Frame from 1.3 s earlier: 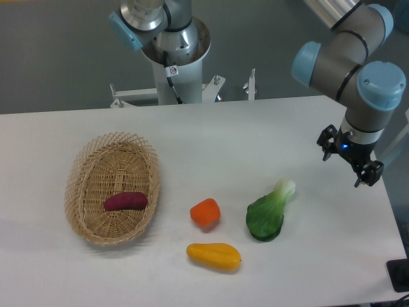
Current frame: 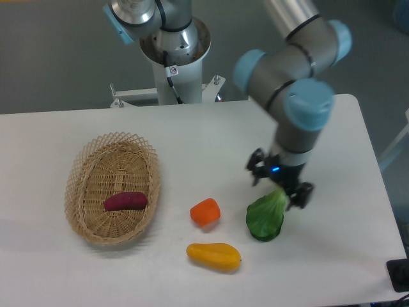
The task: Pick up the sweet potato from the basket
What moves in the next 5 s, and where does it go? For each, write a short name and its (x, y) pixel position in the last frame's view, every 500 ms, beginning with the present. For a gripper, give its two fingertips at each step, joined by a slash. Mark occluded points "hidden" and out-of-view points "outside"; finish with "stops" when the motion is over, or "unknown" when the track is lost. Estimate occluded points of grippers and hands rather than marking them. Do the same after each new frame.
purple sweet potato: (126, 201) (126, 201) (126, 201) (126, 201) (126, 202) (129, 201) (147, 193) (206, 189) (287, 177) (325, 175) (359, 174)
gripper: (289, 206)/(258, 184) (201, 214)/(176, 189) (143, 204)/(123, 178) (129, 211)/(111, 185) (132, 213)/(114, 189) (127, 205)/(123, 200) (144, 197)/(139, 192) (210, 190)/(203, 186) (296, 177)/(289, 173) (342, 174)/(335, 169) (370, 177)/(362, 172)

